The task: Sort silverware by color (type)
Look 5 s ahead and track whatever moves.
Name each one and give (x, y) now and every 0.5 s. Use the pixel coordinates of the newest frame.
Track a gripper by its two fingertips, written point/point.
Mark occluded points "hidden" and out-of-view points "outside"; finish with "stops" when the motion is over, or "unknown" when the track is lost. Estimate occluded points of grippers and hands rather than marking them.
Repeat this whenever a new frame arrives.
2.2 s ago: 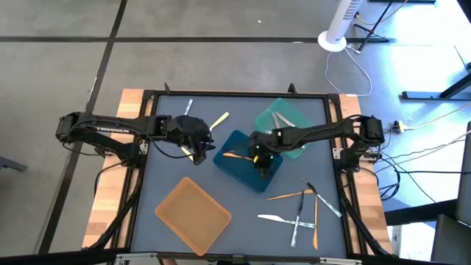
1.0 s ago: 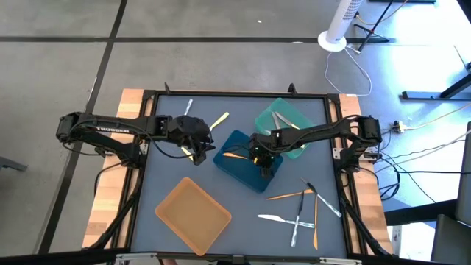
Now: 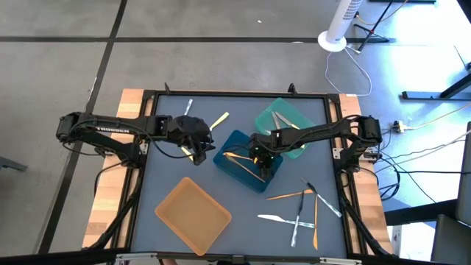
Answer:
robot's left gripper: (214, 142)/(215, 147) (214, 142)/(215, 147) (213, 142)/(215, 148) (212, 133)/(215, 138) (207, 116)/(211, 120) (201, 106)/(205, 108) (190, 101)/(194, 102) (184, 99)/(189, 100) (185, 108)/(189, 109) (184, 112)/(189, 113) (184, 111)/(189, 113)
robot's right gripper: (258, 168)/(258, 161) (258, 168)/(258, 161) (257, 168)/(258, 161) (259, 169)/(259, 161) (259, 163)/(259, 155) (265, 156)/(264, 147) (270, 153)/(269, 143) stops

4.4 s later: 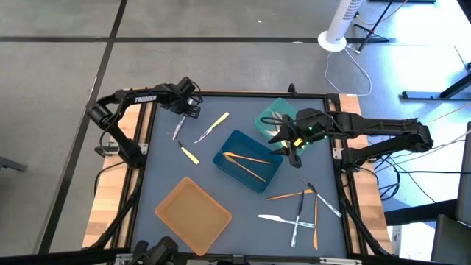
silver knife with patterned handle: (183, 119) (183, 119) (183, 119) (183, 119) (183, 119) (187, 117) (190, 115) (194, 113) (193, 140) (193, 166) (193, 192)
robot's left gripper: (184, 112)/(189, 113) (184, 111)/(189, 113) (184, 114)/(189, 116) (185, 115)/(188, 116) (186, 116)/(188, 116) (187, 115)/(188, 116) (189, 108)/(190, 108) (198, 108)/(199, 109) (211, 129)/(212, 130) (212, 161)/(212, 163) (201, 193)/(200, 195)

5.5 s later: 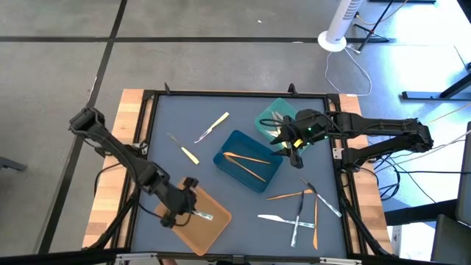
robot's left gripper: (195, 211)/(194, 213) (198, 214)/(197, 215) (198, 213)/(197, 215) (200, 211)/(199, 214) (201, 208)/(199, 214) (201, 208)/(199, 214) (204, 211)/(202, 217) (209, 213)/(207, 220) stops
robot's right gripper: (272, 154)/(271, 145) (272, 154)/(271, 145) (272, 154)/(271, 145) (272, 154)/(271, 145) (272, 154)/(271, 145) (273, 157)/(271, 148) (279, 176)/(274, 167) (295, 204)/(288, 195) (306, 219)/(298, 210) (305, 223)/(297, 215) (301, 222)/(294, 215)

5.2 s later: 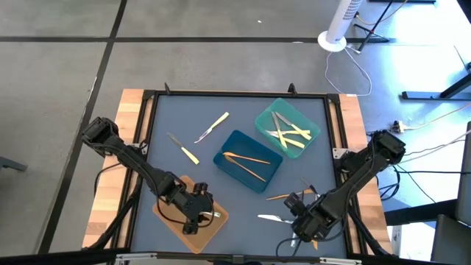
silver knife with patterned handle: (297, 219) (297, 219) (297, 219) (298, 219) (300, 219) (299, 217) (293, 213) (281, 204) (269, 195) (268, 185) (275, 174)
robot's left gripper: (211, 212)/(209, 219) (211, 212)/(209, 219) (211, 212)/(209, 219) (211, 212)/(209, 219) (211, 212)/(209, 219) (211, 212)/(209, 219) (212, 210)/(210, 217) (213, 210)/(210, 217) (221, 199)/(219, 206) (230, 186)/(229, 193) (244, 171)/(244, 178)
robot's right gripper: (301, 222)/(294, 215) (302, 223)/(295, 216) (301, 222)/(294, 215) (301, 221)/(296, 217) (300, 221)/(298, 218) (299, 220)/(299, 219) (299, 218)/(299, 218) (294, 208)/(294, 208) (271, 195)/(271, 194) (278, 168)/(278, 168) (283, 155)/(283, 155)

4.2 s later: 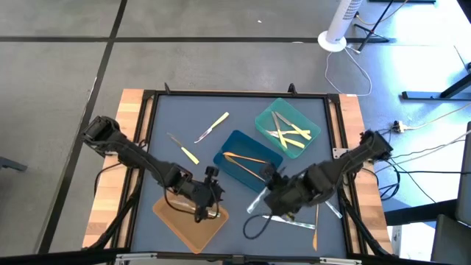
silver knife with patterned handle: (264, 191) (271, 180) (277, 169) (281, 160) (272, 156) (263, 152) (255, 149) stops
robot's left gripper: (225, 192)/(223, 199) (236, 181)/(236, 188) (249, 165)/(249, 172) (252, 156)/(253, 163) (253, 153)/(254, 160) (256, 142)/(258, 149) (257, 139)/(258, 146) (257, 139)/(259, 147) (257, 139)/(258, 146) (258, 144)/(258, 146) (258, 144)/(258, 146)
robot's right gripper: (267, 186)/(267, 186) (284, 159)/(284, 159) (281, 154)/(281, 154) (275, 152)/(275, 152) (273, 148)/(273, 148) (262, 147)/(262, 147) (253, 146)/(253, 146) (251, 149)/(251, 149) stops

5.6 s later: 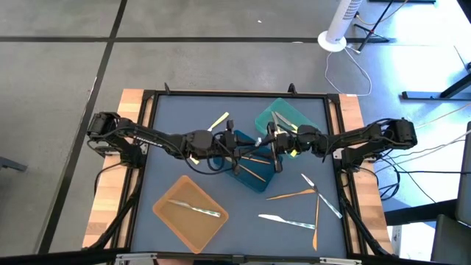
silver knife with patterned handle: (252, 151) (252, 152) (237, 158) (203, 187) (190, 201) (191, 206) (192, 210) (193, 214) stops
robot's left gripper: (258, 144)/(258, 146) (257, 145)/(258, 147) (244, 151)/(244, 153) (213, 181)/(212, 182) (204, 195)/(203, 197) (205, 205)/(204, 207) (205, 205)/(204, 207) (205, 204)/(204, 209) (205, 203)/(204, 210) (207, 203)/(206, 210) (212, 184)/(212, 191)
robot's right gripper: (251, 152)/(250, 146) (254, 156)/(252, 145) (265, 156)/(263, 145) (269, 151)/(268, 140) stops

